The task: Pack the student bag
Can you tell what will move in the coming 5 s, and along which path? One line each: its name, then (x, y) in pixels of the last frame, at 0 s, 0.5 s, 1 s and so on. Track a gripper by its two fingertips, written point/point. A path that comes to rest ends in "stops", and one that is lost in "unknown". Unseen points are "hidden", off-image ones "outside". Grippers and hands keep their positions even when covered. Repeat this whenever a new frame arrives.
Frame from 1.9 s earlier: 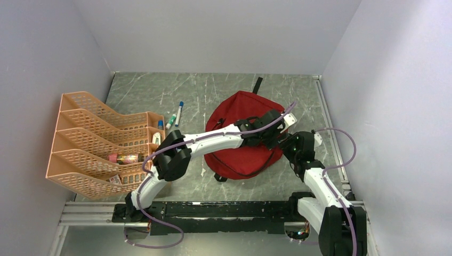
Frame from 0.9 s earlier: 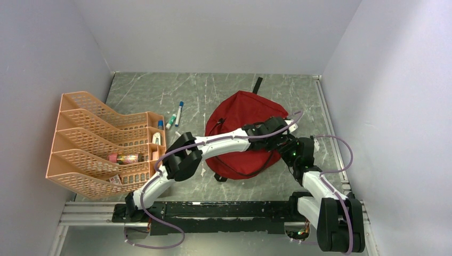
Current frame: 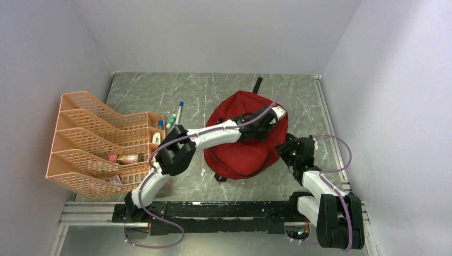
robot's left gripper: (265, 134)/(265, 135) (260, 131)/(264, 133) (260, 131)/(264, 133) (262, 126)/(267, 129) (262, 126)/(268, 130) (264, 127)/(269, 131) (266, 130)/(266, 130) (262, 130)/(262, 130) (260, 131)/(260, 131) (259, 131)/(259, 131) (252, 131)/(252, 131)

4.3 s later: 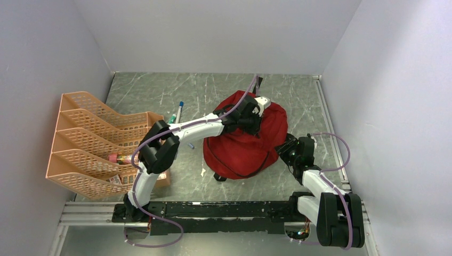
robot's left gripper: (259, 130)/(260, 131) (257, 131)/(257, 131) (240, 126)/(240, 126) (225, 117)/(225, 117) (211, 109)/(211, 109) (207, 109)/(209, 110) (203, 101)/(213, 102) (215, 117)/(224, 116) (223, 123)/(232, 122) (219, 134)/(227, 133) (219, 135)/(226, 134)
robot's right gripper: (276, 147)/(280, 152) (276, 147)/(280, 152) (277, 149)/(279, 152) (276, 149)/(278, 152) (277, 148)/(279, 151) (276, 146)/(280, 150) (278, 125)/(284, 131) (251, 123)/(258, 125) (251, 124)/(259, 126) (248, 124)/(256, 125) (234, 129)/(245, 121)

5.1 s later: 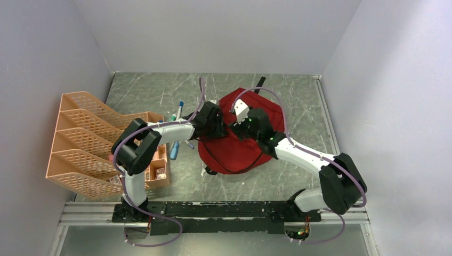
robot's left gripper: (219, 135)/(226, 134) (219, 135)/(225, 134) (219, 135)/(225, 135) (220, 135)/(226, 135) (222, 136)/(228, 135) (232, 133)/(237, 133) (229, 119)/(236, 119) (196, 116)/(206, 114) (179, 110)/(192, 109) (176, 109)/(189, 109) (177, 105)/(189, 106)
robot's right gripper: (235, 128)/(246, 119) (236, 132)/(244, 120) (241, 127)/(248, 117) (243, 116)/(253, 108) (248, 112)/(249, 112) (251, 108)/(251, 108) (253, 110)/(254, 109) (245, 105)/(256, 102) (261, 70)/(277, 77) (267, 66)/(282, 74) (271, 65)/(287, 72)

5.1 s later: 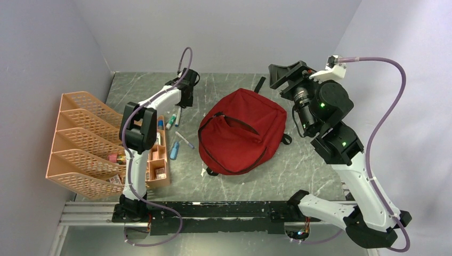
white marker with blue cap: (179, 114) (179, 114) (179, 114) (183, 114) (188, 114) (195, 119) (198, 120) (200, 121) (216, 127) (233, 136) (240, 131)
robot's left gripper: (174, 104)/(186, 105) (176, 107)/(186, 108) (180, 110)/(186, 111) (184, 112)/(185, 112) (189, 106)/(190, 106) (196, 115)/(197, 115) (199, 115)/(200, 115) (200, 115)/(202, 115) (215, 120)/(216, 119) (236, 135)/(237, 135) (241, 124)/(242, 123)
robot's right gripper: (272, 65)/(288, 72) (273, 68)/(289, 74) (274, 81)/(289, 86) (265, 96)/(281, 99) (250, 112)/(267, 105) (240, 125)/(248, 114) (240, 125)/(245, 117) (244, 119)/(246, 116) (243, 114)/(243, 114) (242, 111)/(242, 111) (243, 115)/(243, 115)

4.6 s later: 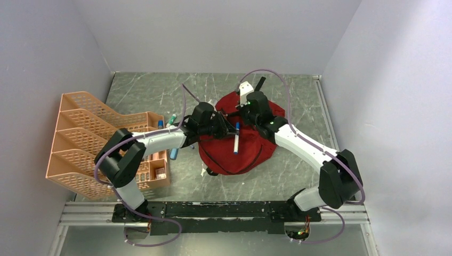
white marker with blue cap: (237, 138) (241, 128) (244, 123) (245, 122) (245, 122) (245, 123) hidden hidden hidden hidden hidden
robot's left gripper: (237, 133)/(238, 132) (242, 122)/(243, 121) (242, 117)/(243, 116) (243, 114)/(244, 112) (238, 120)/(243, 112) (229, 126)/(234, 122) (189, 130)/(196, 127) (179, 138)/(187, 134) stops
robot's right gripper: (243, 112)/(243, 112) (244, 115)/(244, 115) (242, 117)/(242, 117) (241, 118)/(241, 118) (241, 117)/(241, 117) (242, 118)/(242, 118) (245, 118)/(245, 118) stops

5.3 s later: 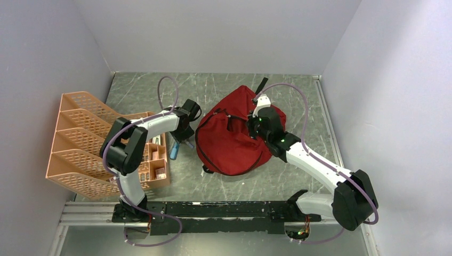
thin white pen with pale blue cap: (185, 139) (185, 138) (185, 128) (205, 125) (235, 130) (247, 129) (251, 125) hidden hidden hidden hidden
robot's left gripper: (181, 142)/(187, 138) (186, 138)/(187, 138) (181, 127)/(182, 126) (213, 122)/(213, 122) (236, 133)/(237, 133) (249, 126)/(250, 126) (253, 121)/(253, 121) (254, 122)/(256, 121) (245, 126)/(249, 125) (213, 133)/(219, 133) (173, 142)/(182, 140)

